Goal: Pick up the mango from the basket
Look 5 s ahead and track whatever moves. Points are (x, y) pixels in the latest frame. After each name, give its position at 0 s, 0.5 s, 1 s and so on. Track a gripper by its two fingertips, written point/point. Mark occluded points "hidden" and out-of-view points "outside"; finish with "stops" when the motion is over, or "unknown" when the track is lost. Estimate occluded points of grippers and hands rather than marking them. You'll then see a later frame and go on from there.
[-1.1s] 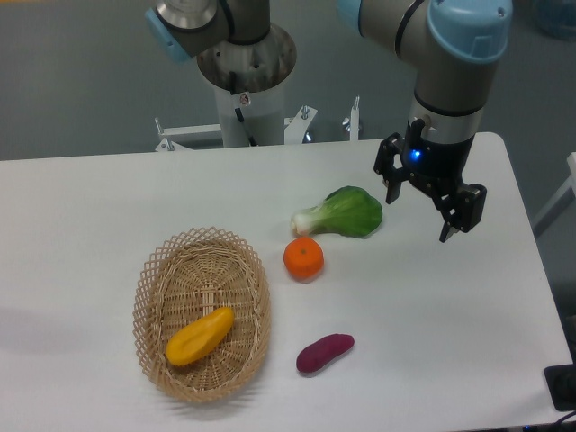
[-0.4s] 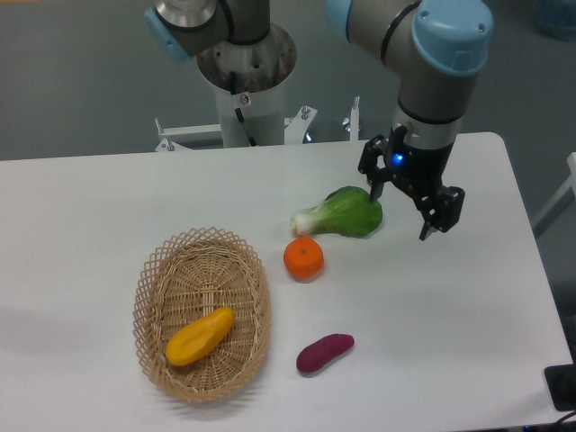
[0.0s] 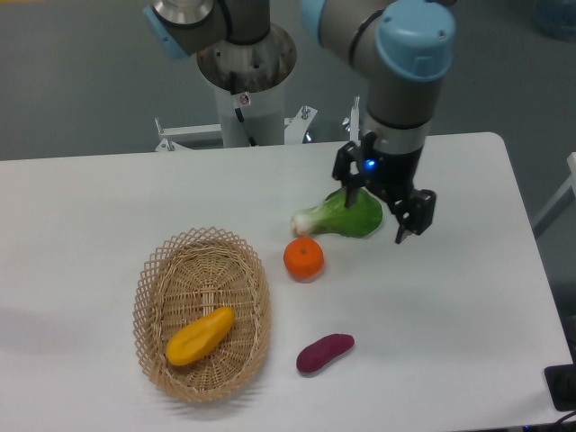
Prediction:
yellow mango: (200, 337) (200, 337) (200, 337) (200, 337) (200, 337) (200, 337) (199, 339) (198, 341) (203, 337) (242, 318) (323, 277)
gripper: (399, 237)/(353, 204) (345, 257)/(298, 228) (274, 294)/(230, 268) (234, 327)/(195, 296) (220, 337)/(181, 309) (217, 344)/(178, 316) (221, 347)/(193, 328) (213, 345)/(196, 333) (211, 342)/(195, 330) (256, 321)/(237, 307) (346, 283)/(326, 266)

